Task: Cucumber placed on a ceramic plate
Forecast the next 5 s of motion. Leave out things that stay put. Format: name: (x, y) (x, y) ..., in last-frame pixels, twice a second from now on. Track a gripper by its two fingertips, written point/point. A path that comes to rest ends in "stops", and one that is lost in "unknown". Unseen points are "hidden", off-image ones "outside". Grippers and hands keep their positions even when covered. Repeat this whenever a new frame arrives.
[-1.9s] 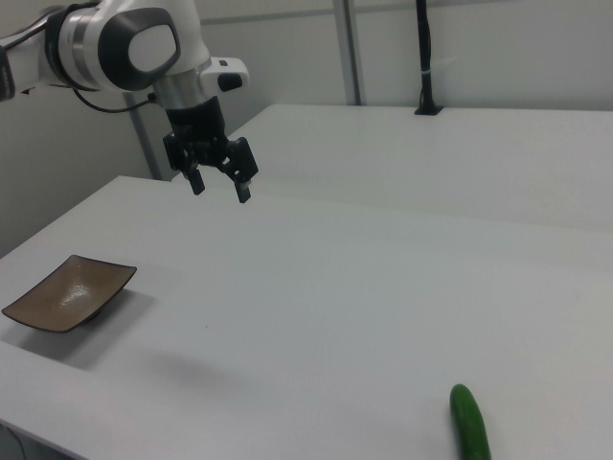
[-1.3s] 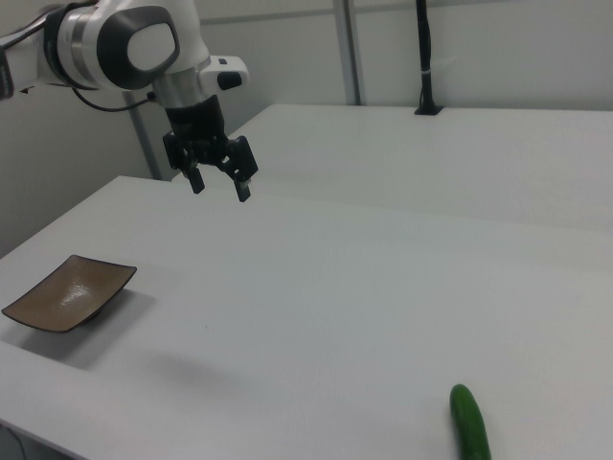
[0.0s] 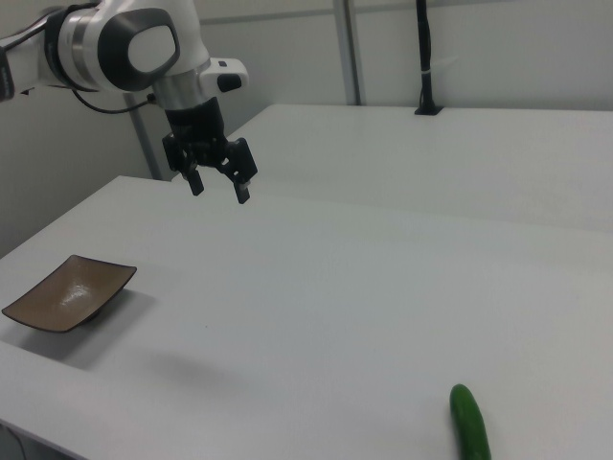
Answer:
green cucumber: (471, 434) (471, 434) (471, 434) (471, 434) (471, 434) (471, 434) (469, 435) (466, 435) (440, 402) (400, 352) (339, 297)
gripper: (244, 201)/(202, 194) (247, 208)/(202, 204) (285, 228)/(229, 231) (348, 249)/(290, 250) (434, 314)/(374, 314) (469, 374)/(408, 376) (493, 418)/(432, 418) (497, 441)/(438, 442) (483, 446)/(455, 446) (457, 387)/(429, 388) (357, 303)/(330, 303)

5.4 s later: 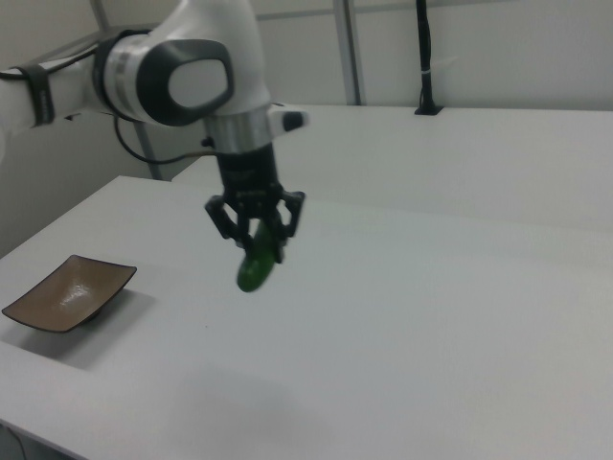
green cucumber: (262, 250) (174, 242) (90, 235) (80, 259) (71, 282) (70, 290) (73, 293) stops
gripper: (283, 261)/(257, 262) (189, 239)/(167, 238) (109, 239)/(90, 237) (81, 266)/(65, 262) (78, 291)/(63, 288) (85, 297)/(61, 291) (98, 282)/(67, 273) (115, 233)/(86, 225) (153, 214)/(128, 205) (214, 216)/(178, 208) (249, 209)/(206, 205)

